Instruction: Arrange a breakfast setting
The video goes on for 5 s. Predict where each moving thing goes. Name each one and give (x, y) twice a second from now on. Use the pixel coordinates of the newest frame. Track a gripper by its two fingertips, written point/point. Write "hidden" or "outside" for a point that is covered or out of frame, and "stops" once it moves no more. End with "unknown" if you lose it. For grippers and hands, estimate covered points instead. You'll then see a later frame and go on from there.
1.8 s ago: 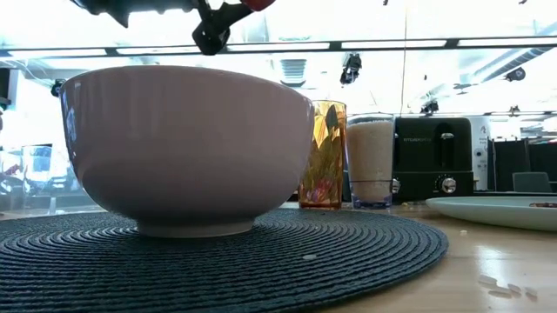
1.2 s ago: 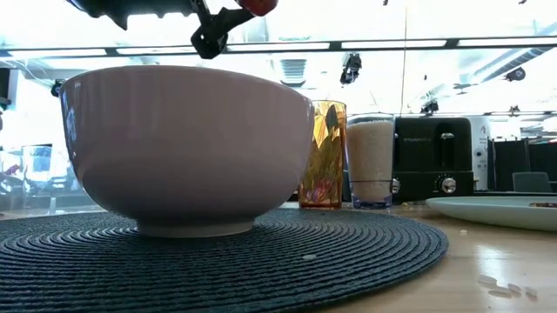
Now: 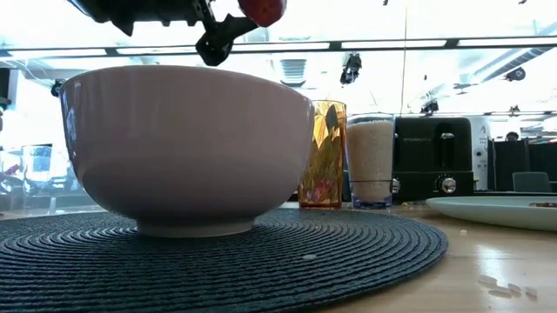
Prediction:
red bell pepper: (262, 5) (263, 5) (264, 10) (262, 5) (263, 1) (259, 0) (262, 0) (265, 0) (269, 1) (273, 3) (317, 18)
robot's left gripper: (260, 14)/outside (261, 15)/outside (261, 23)/outside (261, 14)/outside outside outside outside outside outside outside (251, 15)/(246, 3)
robot's right gripper: outside outside outside outside outside outside outside outside outside outside outside/(298, 13)

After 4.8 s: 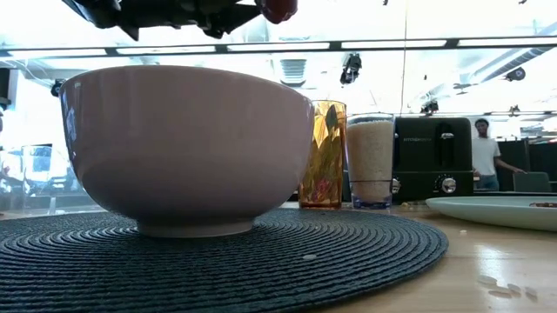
red bell pepper: (276, 4) (379, 40) (473, 82) (520, 142) (508, 168) (482, 179) (477, 180) stops
clear plastic container: (54, 181) (54, 181) (54, 181) (54, 181) (54, 181) (54, 181) (54, 181) (54, 181) (54, 181) (75, 180) (91, 181)
robot's left gripper: (258, 9)/outside (238, 17)/(236, 7) (230, 23)/(228, 14) (229, 34)/(226, 24) (229, 35)/(225, 26) (228, 36)/(224, 27) (227, 45)/(222, 34) (212, 79)/(209, 61) (170, 134)/(172, 126) (171, 169)/(172, 173) (190, 148)/(193, 154)
robot's right gripper: outside (339, 22)/(344, 45) (472, 61)/(486, 97) (509, 127)/(522, 144) (496, 138)/(517, 149) (487, 140)/(506, 154) (373, 69)/(389, 96) (311, 54)/(313, 72) (300, 48)/(300, 61) (303, 61)/(303, 73) (304, 66)/(306, 79)

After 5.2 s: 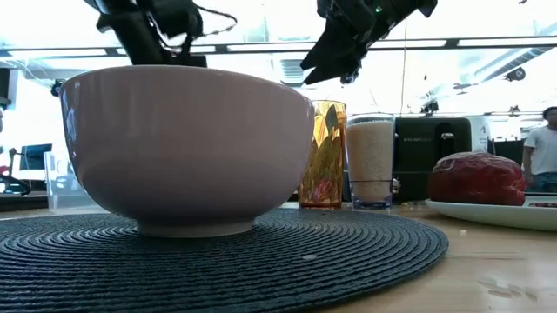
iridescent metal spoon: (326, 155) (326, 155) (326, 155) (326, 155) (326, 155) (326, 155) (326, 155) (326, 152) (323, 143) (318, 129) (319, 94)
robot's left gripper: (189, 132)/(193, 136) (217, 68)/(213, 64) (208, 38)/(214, 41) (207, 53)/(212, 57) (207, 57)/(211, 62) (206, 61)/(210, 66) (206, 61)/(210, 66) (206, 60)/(210, 65) (206, 60)/(210, 65) (220, 43)/(217, 40) (240, 42)/(239, 38)
robot's right gripper: (304, 67)/(307, 81) (304, 65)/(313, 81) (310, 69)/(323, 86) (333, 99)/(348, 106) (330, 94)/(343, 100) (332, 101)/(343, 105) (332, 113)/(339, 116) (332, 111)/(333, 112) (329, 107)/(329, 107) (325, 87)/(325, 87) (326, 54)/(326, 54)

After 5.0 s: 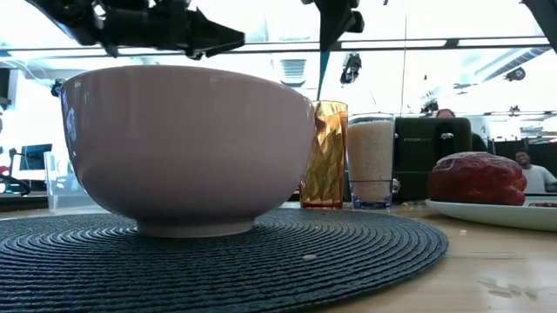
iridescent metal spoon: (319, 94) (319, 83) (318, 81) (318, 78) (302, 60) (260, 42) (151, 46) (35, 75) (13, 109) (44, 157) (66, 214)
robot's left gripper: (240, 42)/(239, 38) (291, 55)/(292, 48) (320, 65)/(320, 56) (320, 62)/(320, 60) (309, 43)/(309, 43) (282, 12)/(282, 12) (165, 36)/(165, 36) (45, 66)/(45, 66) (2, 102)/(2, 102) (40, 129)/(40, 129) (55, 129)/(39, 126)
robot's right gripper: (326, 54)/(326, 54) (325, 45)/(325, 45) (325, 42)/(325, 42) (324, 42)/(324, 42) (321, 24)/(323, 30) (328, 6)/(330, 12) (333, 21)/(335, 27) (338, 28)/(340, 34) (337, 18)/(338, 26) (338, 6)/(338, 15) (339, 3)/(338, 12)

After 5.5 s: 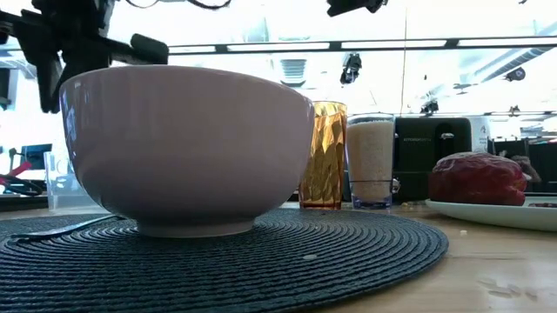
robot's left gripper: (49, 112)/(48, 112) (146, 47)/(146, 47) (169, 45)/(169, 45) (171, 49)/(171, 49) (166, 45)/(166, 45) (149, 20)/(149, 20) (154, 48)/(154, 48) (124, 32)/(124, 32) outside outside (71, 10)/(71, 10)
robot's right gripper: (330, 5)/(330, 15) (305, 16)/(305, 21) (317, 35)/(318, 40) (340, 33)/(341, 38) (368, 32)/(368, 39) (383, 24)/(383, 30) (382, 30)/(383, 36) (381, 30)/(383, 36) (380, 33)/(382, 39) (400, 38)/(400, 44) (419, 38)/(419, 45)

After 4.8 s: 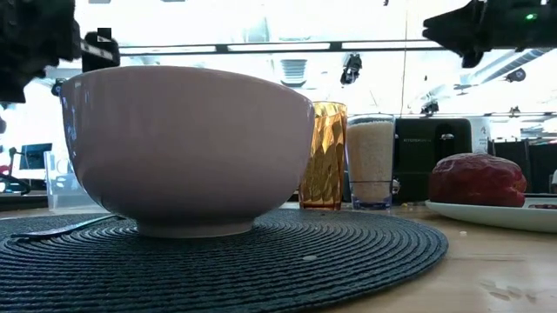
robot's left gripper: outside (73, 28)/(73, 28) (69, 27)/(69, 27) (69, 39)/(69, 39) (100, 66)/(100, 66) (102, 48)/(102, 48) (102, 44)/(102, 44) stops
robot's right gripper: (413, 37)/(413, 44) (423, 60)/(422, 66) (429, 60)/(427, 63) (436, 71)/(434, 72) (436, 51)/(434, 52) (440, 29)/(438, 30) (429, 55)/(428, 56) (436, 58)/(434, 60) (428, 107)/(427, 109) stops

